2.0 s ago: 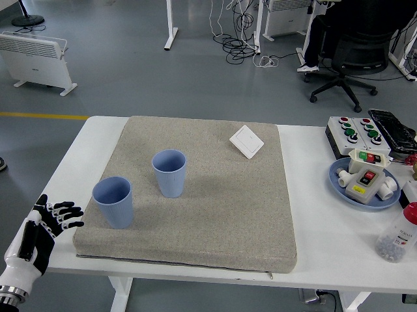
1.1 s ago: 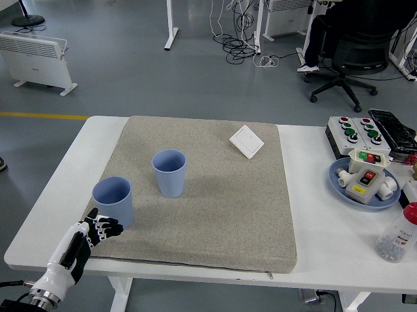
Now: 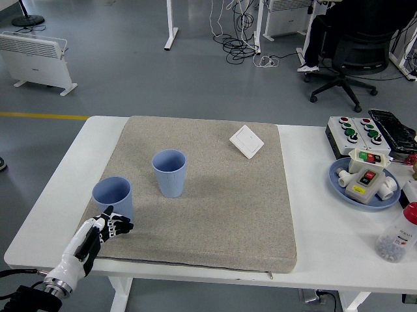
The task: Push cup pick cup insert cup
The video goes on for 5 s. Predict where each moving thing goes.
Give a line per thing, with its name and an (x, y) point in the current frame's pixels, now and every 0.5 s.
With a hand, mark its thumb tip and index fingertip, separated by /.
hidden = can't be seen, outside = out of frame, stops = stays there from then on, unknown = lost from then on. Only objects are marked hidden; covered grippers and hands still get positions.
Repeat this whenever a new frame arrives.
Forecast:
blue ribbed cup: (114, 202) (113, 200) (113, 196) (115, 190) (116, 186) (117, 183) (118, 178) (118, 173) (118, 170) (118, 167) (119, 165)
black and white robot hand: (111, 207)/(129, 220) (111, 203)/(127, 215) (111, 200)/(126, 213) (115, 193)/(128, 206) (122, 190)/(134, 203) (127, 189)/(137, 202) (126, 181)/(136, 194) (125, 175)/(135, 188) (127, 170)/(135, 183) (123, 167)/(131, 180) (127, 170)/(134, 183)

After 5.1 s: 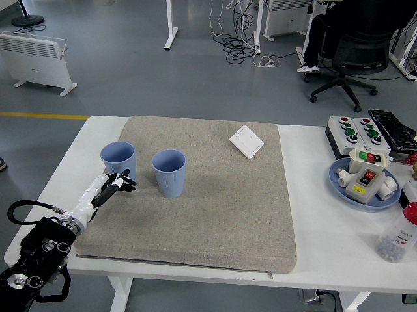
black and white robot hand: (128, 170)/(136, 184) (129, 166)/(136, 180) (131, 163)/(138, 177) (129, 160)/(137, 174) (108, 109)/(126, 123) (175, 111)/(171, 103) (190, 170)/(188, 126) (185, 182)/(190, 140) (182, 189)/(191, 146) (173, 187)/(189, 155) (174, 187)/(186, 160)

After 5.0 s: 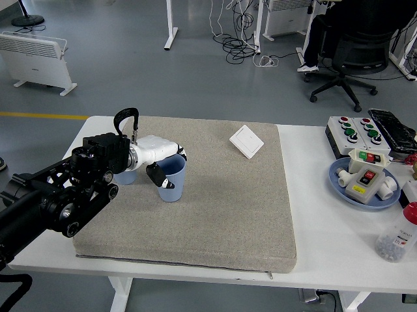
blue ribbed cup: (169, 177) (180, 155) (143, 119) (116, 118) (116, 127) (115, 129) (116, 141) (119, 155) stops
black and white robot hand: (174, 187)/(186, 160) (184, 166)/(199, 136) (150, 129)/(159, 99) (123, 127)/(129, 97) (123, 135)/(130, 105) (122, 137)/(129, 109) (122, 139)/(130, 108) (125, 135)/(130, 98) (124, 113)/(121, 78) (85, 60)/(85, 58) (28, 102)/(50, 100)

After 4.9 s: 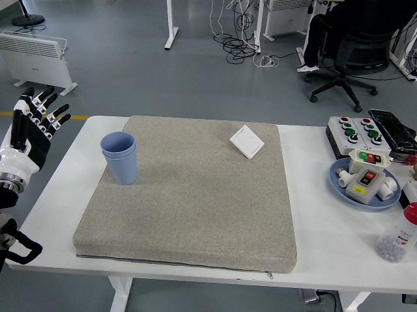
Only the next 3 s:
black and white robot hand: (31, 89)/(53, 88) (17, 151)/(41, 147) (15, 162)/(39, 157) (17, 163)/(41, 158) (17, 162)/(41, 158) (17, 164)/(40, 160) (18, 167)/(40, 163)

